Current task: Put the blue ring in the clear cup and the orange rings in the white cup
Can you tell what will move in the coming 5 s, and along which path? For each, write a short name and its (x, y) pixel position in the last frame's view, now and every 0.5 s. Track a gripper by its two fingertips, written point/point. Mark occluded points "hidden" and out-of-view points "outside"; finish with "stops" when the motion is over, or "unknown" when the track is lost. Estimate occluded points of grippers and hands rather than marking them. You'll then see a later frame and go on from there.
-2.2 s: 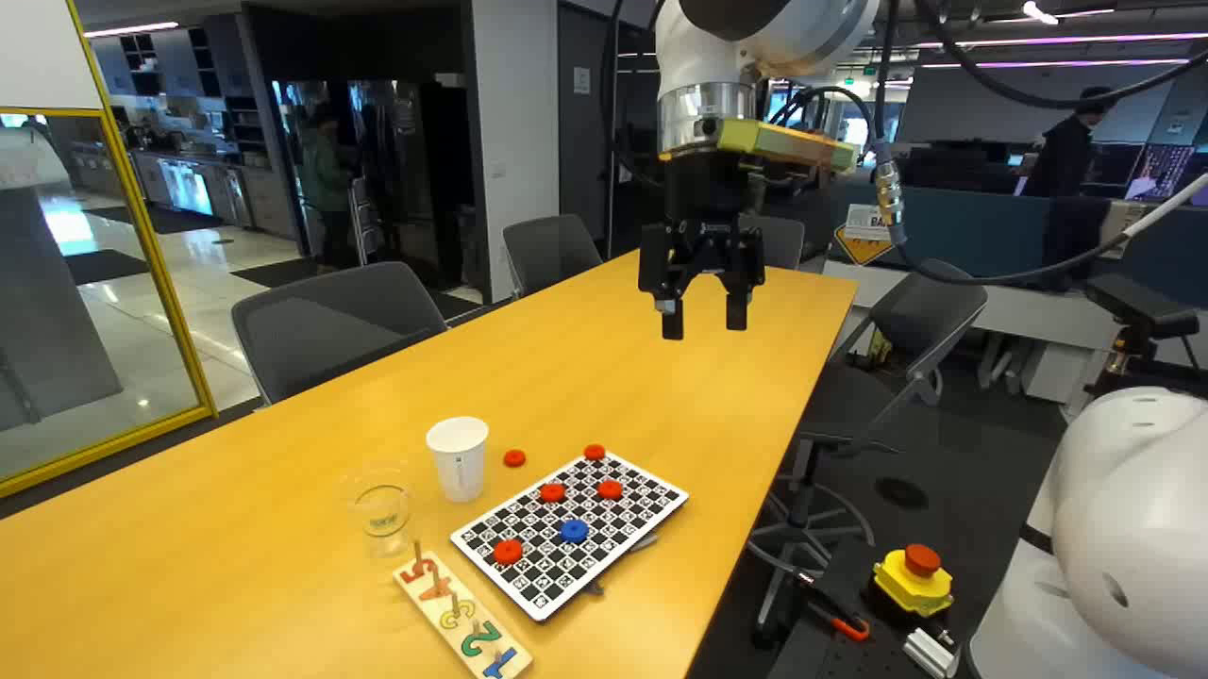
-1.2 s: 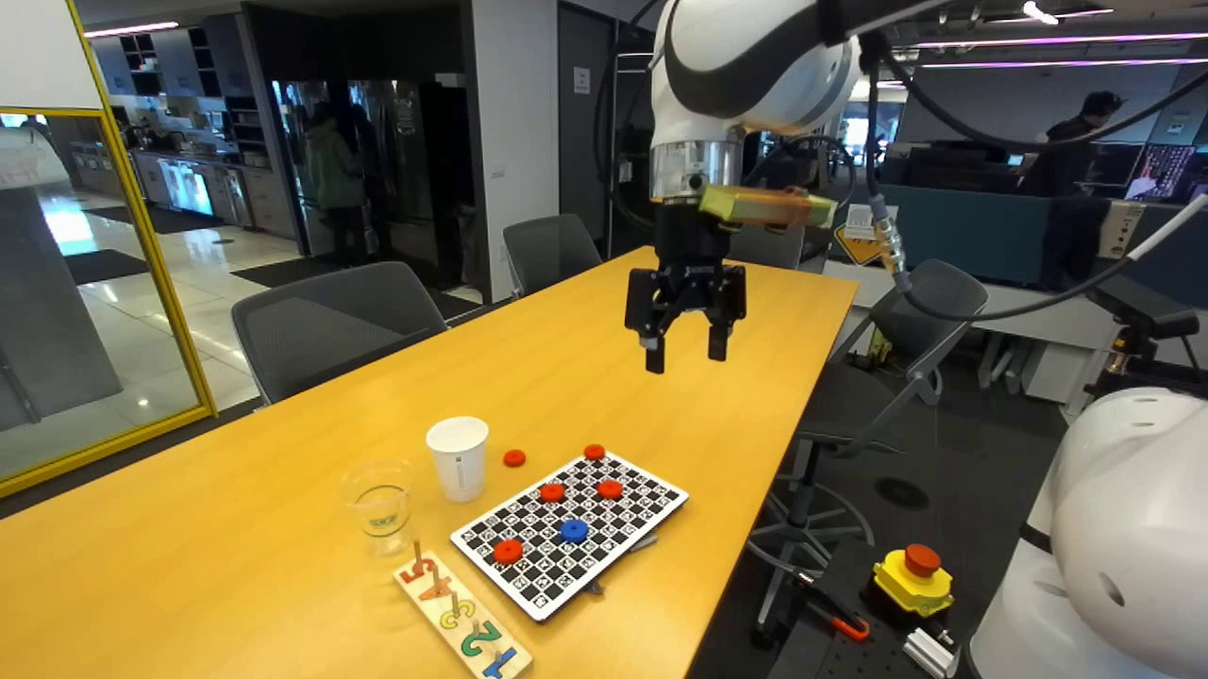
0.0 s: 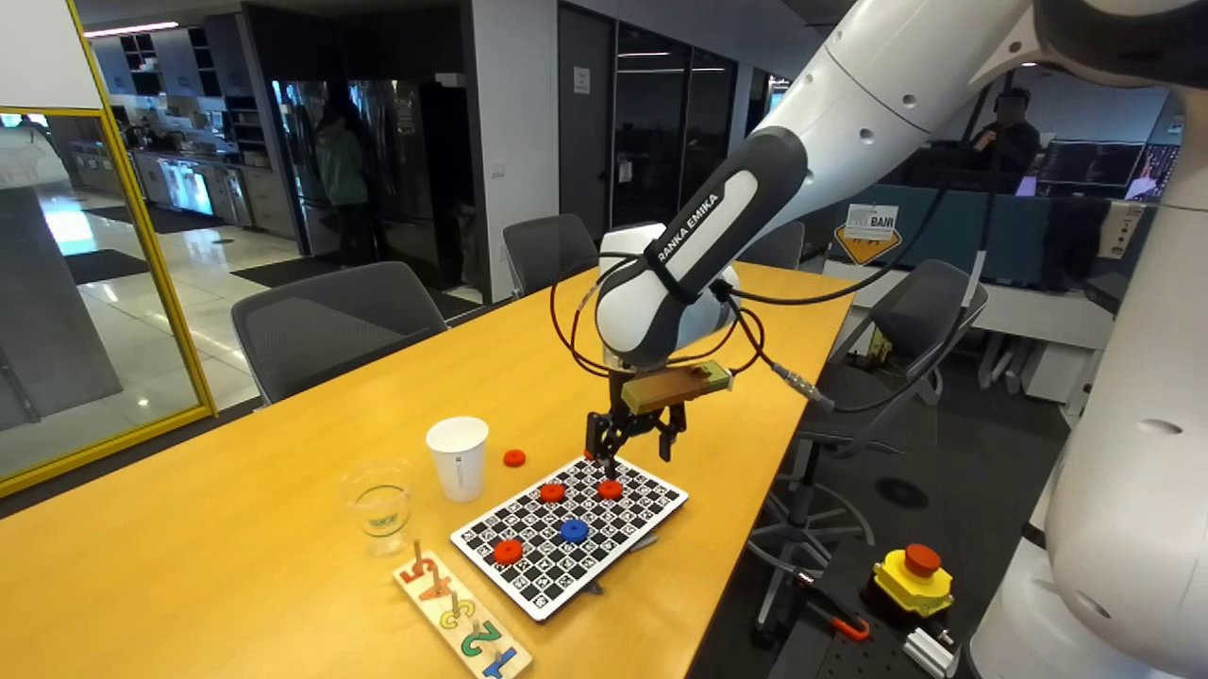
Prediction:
orange ring: (610, 488) (610, 488) (611, 488) (613, 488) (615, 488) (588, 451) (557, 427) (520, 425) (482, 424) (462, 422) hidden
gripper: (663, 458)/(613, 476) (647, 472)/(598, 489) (640, 476)/(592, 493) (632, 480)/(596, 491) (624, 484)/(602, 490) (610, 460)/(588, 466) (556, 407)/(534, 413) (497, 400)/(473, 407) (480, 413)/(456, 421) (473, 422)/(449, 430) (479, 414)/(441, 428)

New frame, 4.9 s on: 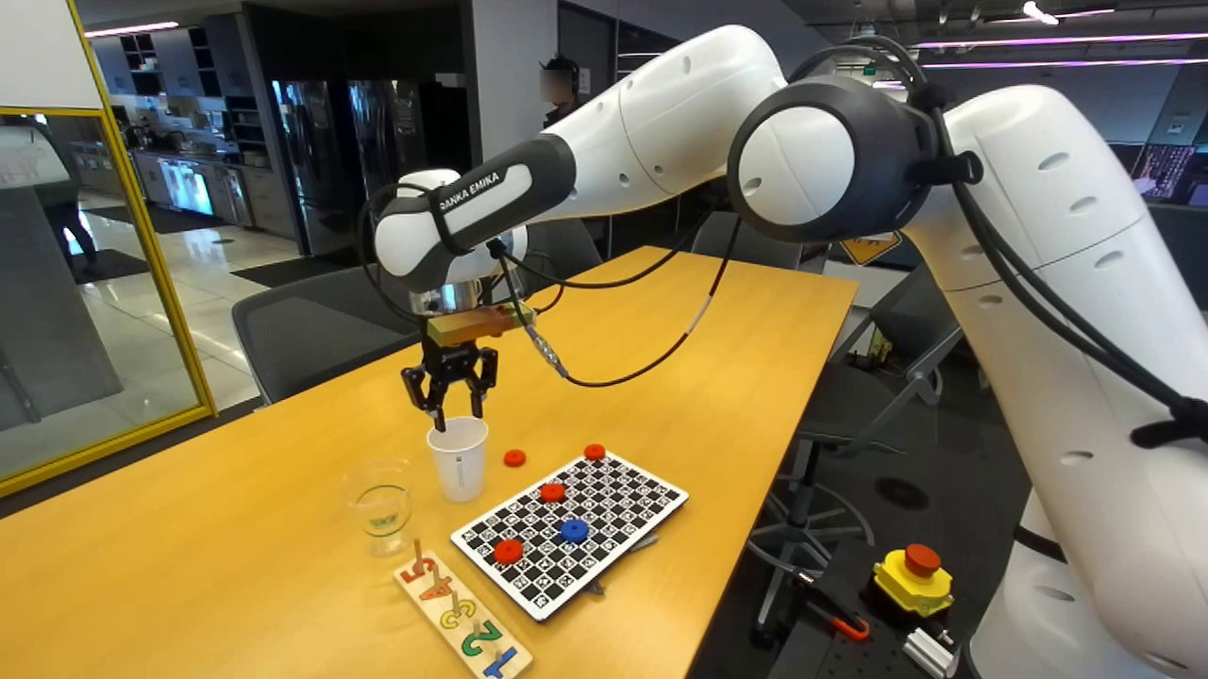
gripper: (477, 416)/(444, 429) (485, 392)/(433, 409) (520, 369)/(481, 390) (552, 370)/(535, 398) (530, 396)/(527, 429) (524, 420)/(527, 452) (523, 432)/(526, 463) (517, 437)/(520, 466) (518, 443)/(520, 471) stops

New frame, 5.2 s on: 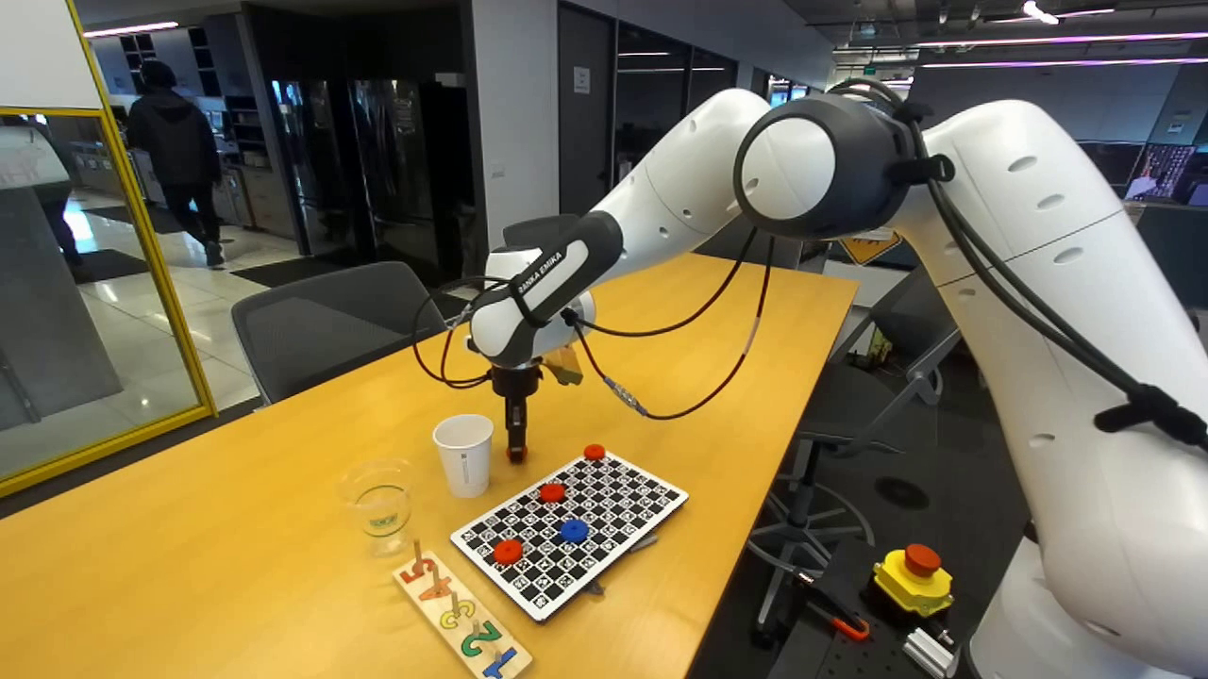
orange ring: (517, 453) (517, 418) (485, 407) (470, 419) (474, 424) (466, 421) hidden hidden hidden hidden hidden
gripper: (517, 446)/(518, 458) (518, 409)/(519, 423) (485, 399)/(487, 415) (471, 412)/(473, 428) (475, 416)/(476, 431) (467, 414)/(469, 429) (469, 402)/(471, 430) (506, 390)/(495, 421) (573, 412)/(545, 441) (601, 431)/(564, 455) (615, 443)/(574, 463)

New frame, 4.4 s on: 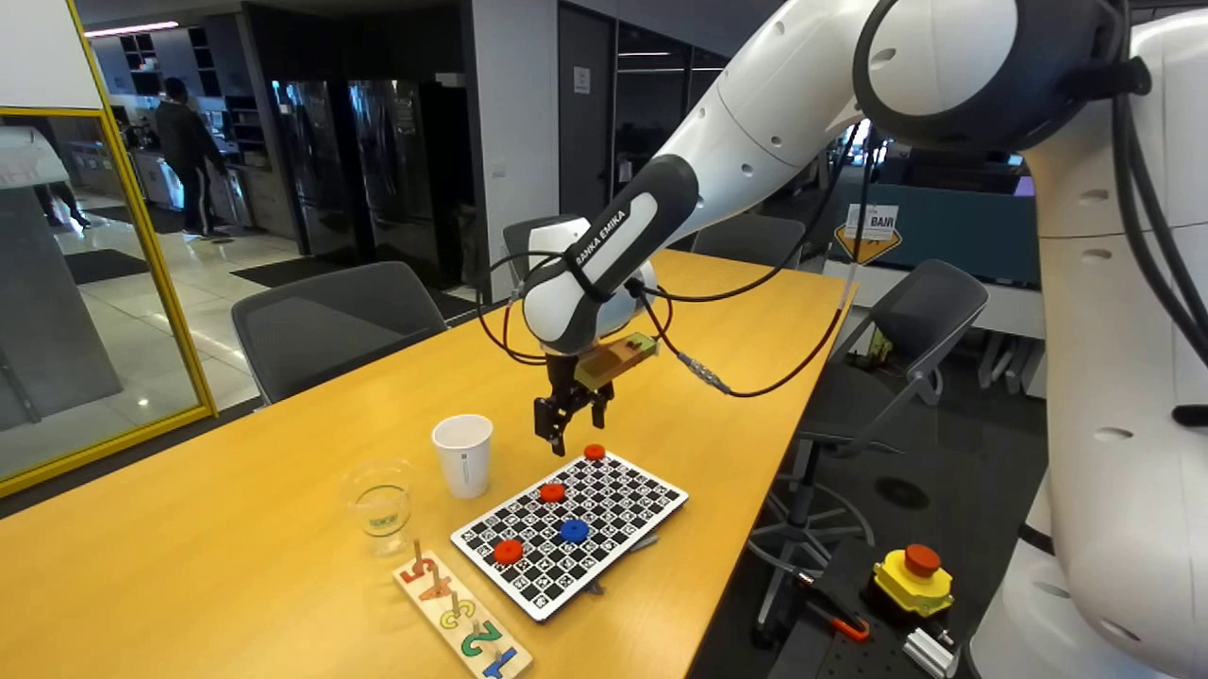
orange ring: (595, 453) (595, 453) (595, 453) (595, 453) (596, 453) (597, 453) (593, 438) (542, 419) (489, 415) (476, 418) (468, 421)
gripper: (598, 427)/(561, 452) (612, 442)/(572, 463) (619, 447)/(578, 465) (614, 441)/(573, 458) (612, 444)/(577, 457) (606, 448)/(588, 455) (605, 438)/(587, 445) (555, 412)/(536, 420) (500, 410)/(479, 420) (484, 412)/(462, 423) (478, 416)/(454, 429)

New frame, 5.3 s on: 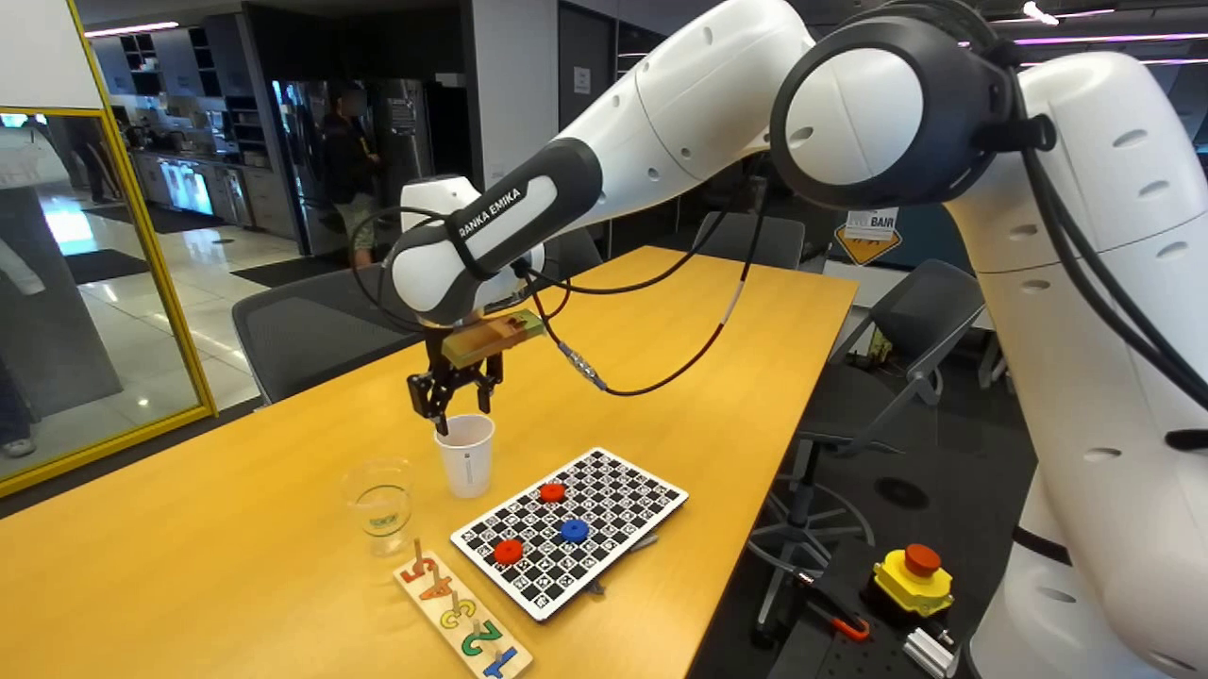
orange ring: (508, 551) (508, 551) (508, 551) (508, 551) (508, 551) (508, 551) (508, 550) (509, 548) (504, 537) (486, 487) (468, 438)
gripper: (484, 411)/(445, 431) (496, 411)/(447, 437) (517, 460)/(468, 496) (536, 500)/(489, 538) (537, 518)/(492, 557) (536, 531)/(492, 571) (533, 533)/(491, 571) (519, 541)/(499, 560) (514, 530)/(493, 548) (494, 465)/(472, 480) (479, 433)/(458, 447)

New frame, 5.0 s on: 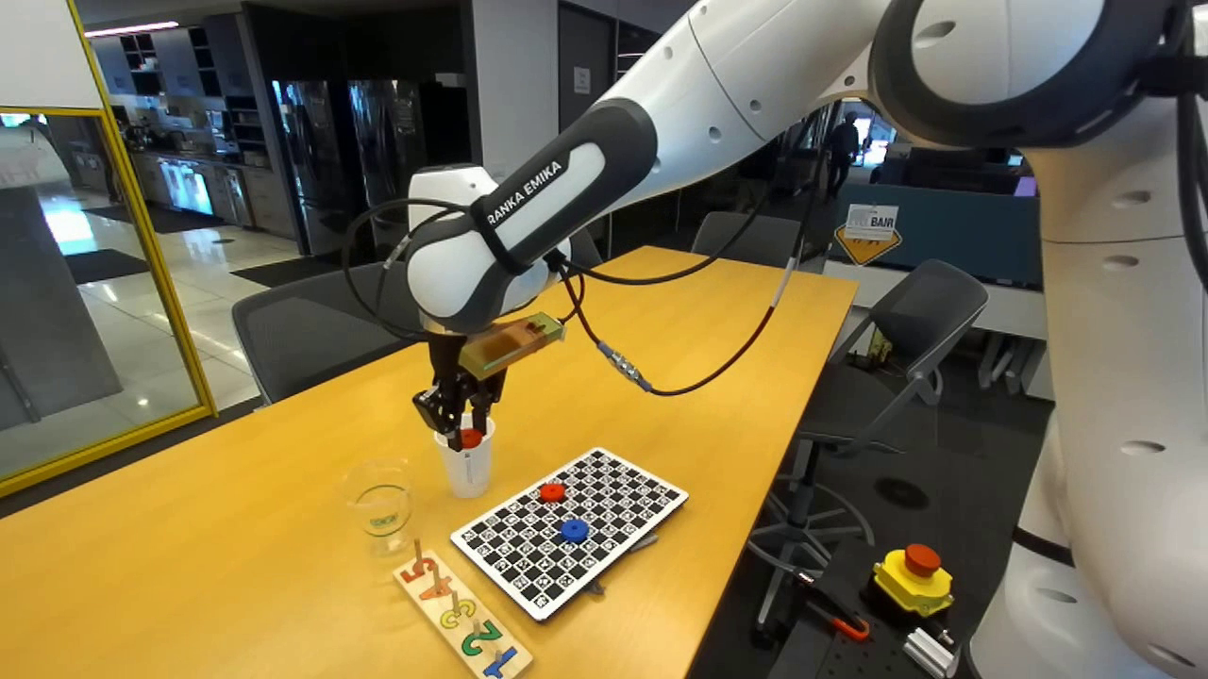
gripper: (479, 433)/(458, 447) (472, 424)/(451, 437) (474, 415)/(447, 431) (484, 405)/(439, 430) (508, 427)/(460, 455) (554, 469)/(503, 498) (593, 495)/(542, 520) (604, 508)/(552, 532) (603, 514)/(555, 536) (592, 525)/(568, 536) (580, 516)/(556, 528)

